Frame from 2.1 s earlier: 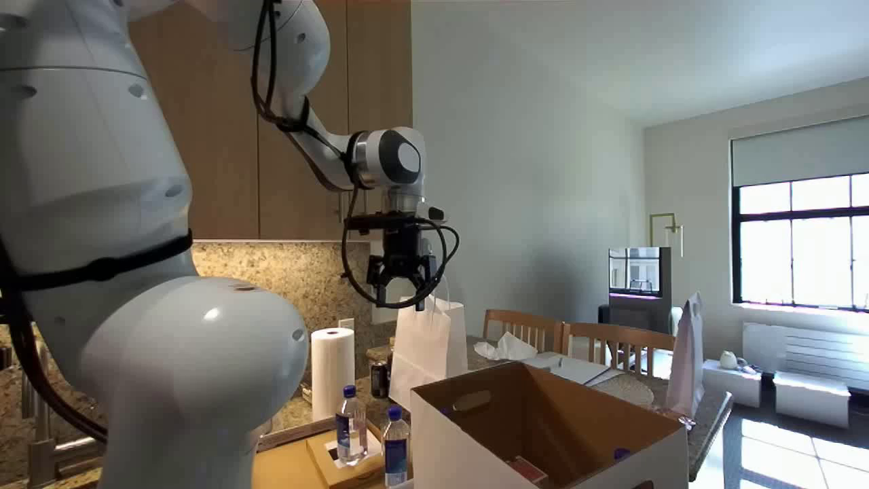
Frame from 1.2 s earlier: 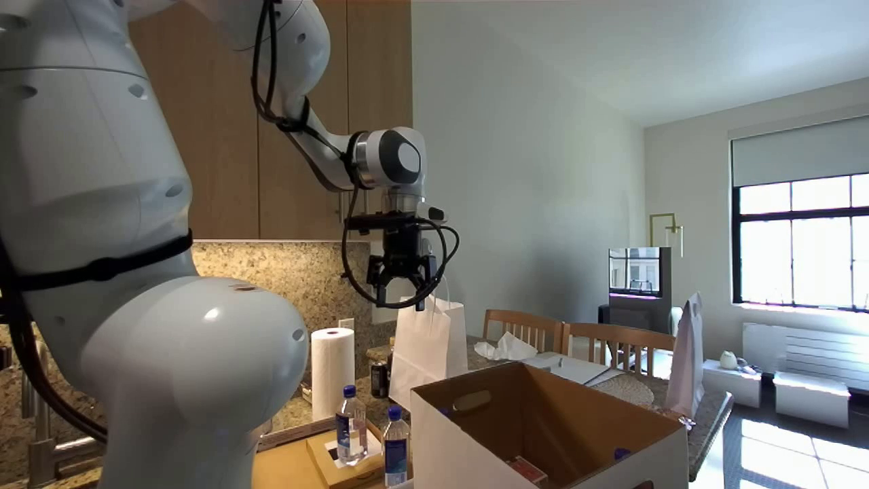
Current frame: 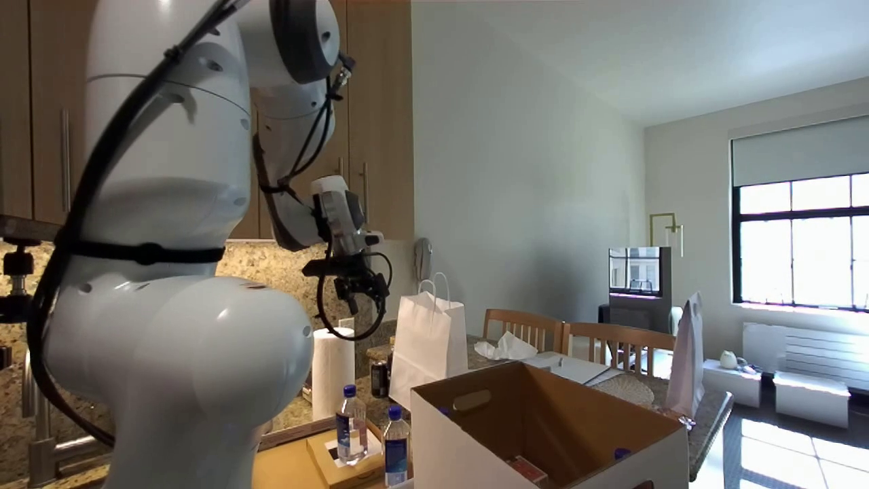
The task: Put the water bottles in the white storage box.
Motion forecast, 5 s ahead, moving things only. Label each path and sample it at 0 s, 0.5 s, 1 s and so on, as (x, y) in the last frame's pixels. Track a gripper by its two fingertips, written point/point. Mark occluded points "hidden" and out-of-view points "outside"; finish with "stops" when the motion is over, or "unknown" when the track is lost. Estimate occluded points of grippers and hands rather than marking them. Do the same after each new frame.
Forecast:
clear water bottle with blue cap: (350, 427) (350, 427) (350, 427) (350, 427) (349, 427) (348, 427) (358, 395) (375, 348) (391, 300) (453, 288) (514, 276)
gripper: (382, 313)/(357, 313) (373, 355)/(348, 355) (364, 383)/(339, 380) (362, 393)/(335, 389) (358, 401)/(339, 398) (354, 398)/(344, 397) (350, 392)/(339, 391) (355, 339)/(344, 339) (392, 275)/(381, 276) (472, 224)/(460, 226) (540, 229)/(526, 230)

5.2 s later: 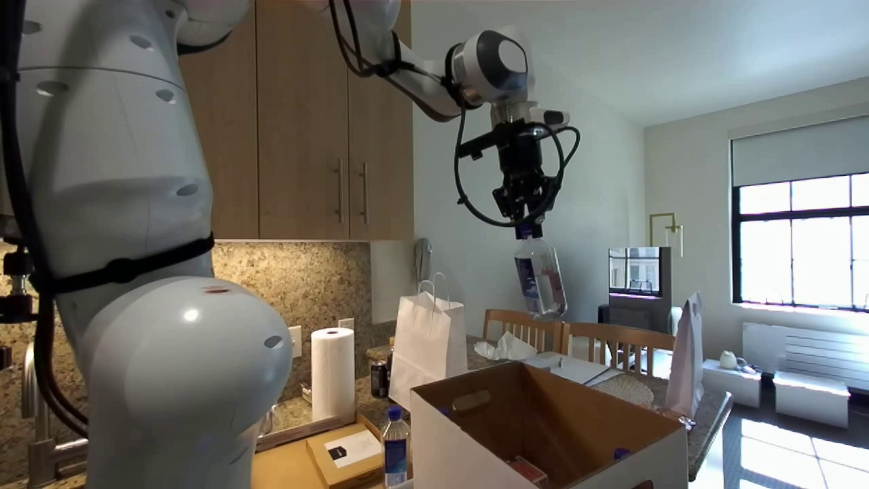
clear water bottle with blue cap: (539, 272) (525, 288) (524, 308) (527, 342) (523, 374) (500, 398) (476, 422) (495, 441) (517, 460) stops
gripper: (537, 238)/(524, 239) (525, 252)/(511, 253) (525, 270)/(511, 270) (545, 305)/(533, 304) (522, 343)/(511, 341) (487, 370)/(478, 366) (475, 393)/(467, 387) (473, 414)/(461, 405) (480, 411)/(459, 395) (474, 385)/(450, 372) (471, 325)/(441, 321)

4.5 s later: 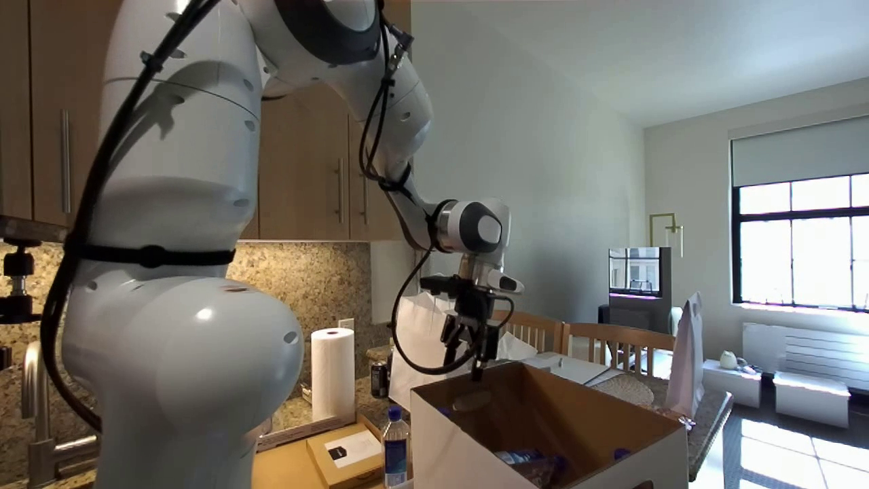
gripper: (474, 382)/(449, 369) (471, 322)/(440, 319) (454, 302)/(429, 296) (439, 305)/(421, 297) (430, 334)/(415, 325) (423, 355)/(409, 346) (411, 362)/(395, 353) (406, 369)/(389, 362) (405, 390)/(387, 384) (410, 403)/(389, 400) (397, 399)/(378, 390)

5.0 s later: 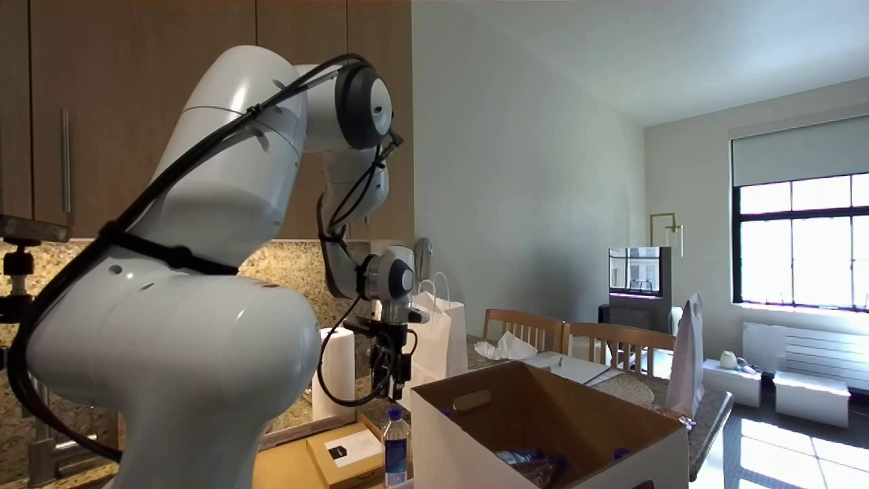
gripper: (397, 399)/(378, 390) (382, 426)/(374, 407) (380, 439)/(375, 419) (393, 439)/(386, 421) (384, 435)/(378, 421) (394, 426)/(391, 420) (394, 422)/(393, 420) (387, 427)/(379, 417) (397, 426)/(382, 410) (396, 417)/(385, 409) (398, 407)/(396, 406)

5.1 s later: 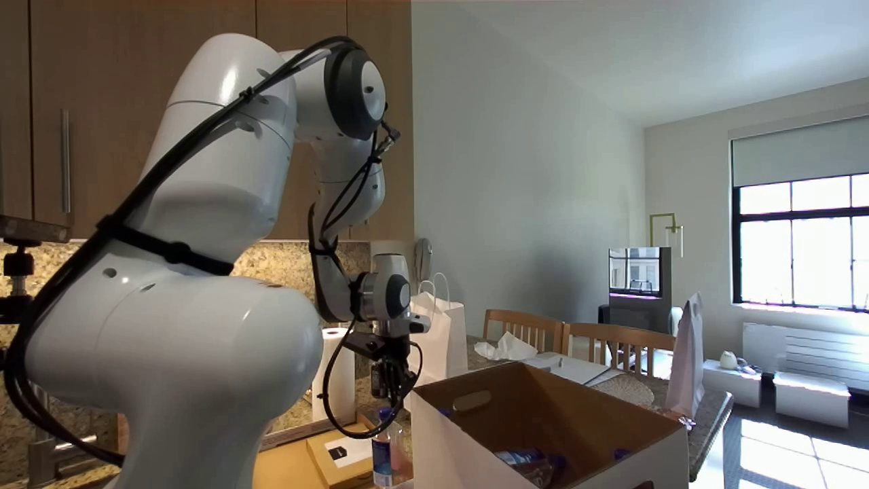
gripper: (399, 409)/(396, 407) (400, 421)/(387, 413) (404, 427)/(383, 414) (403, 428)/(382, 415) (399, 434)/(382, 424) (396, 430)/(385, 424) (392, 427)/(381, 423) (381, 421)/(370, 416) (370, 411)/(360, 406) (384, 412)/(368, 401) (385, 414)/(367, 400)

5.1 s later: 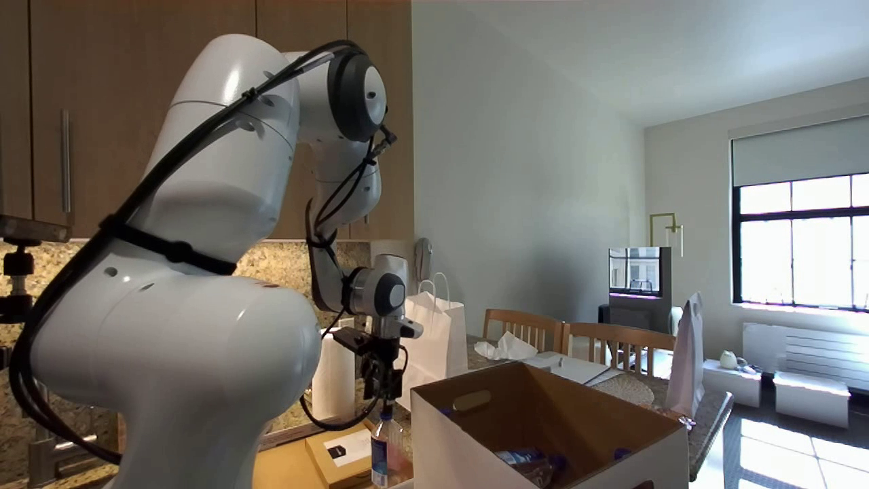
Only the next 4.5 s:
clear water bottle with blue cap: (388, 452) (388, 452) (388, 452) (390, 452) (384, 443) (378, 377) (428, 293) (472, 319) (512, 385) (553, 451)
gripper: (386, 415)/(368, 400) (391, 423)/(375, 409) (389, 428)/(381, 421) (391, 427)/(385, 421) (384, 417)/(377, 412) (376, 352)/(368, 349) (415, 265)/(407, 263) (511, 233)/(501, 230) (537, 307)/(527, 302) (557, 420)/(547, 412)

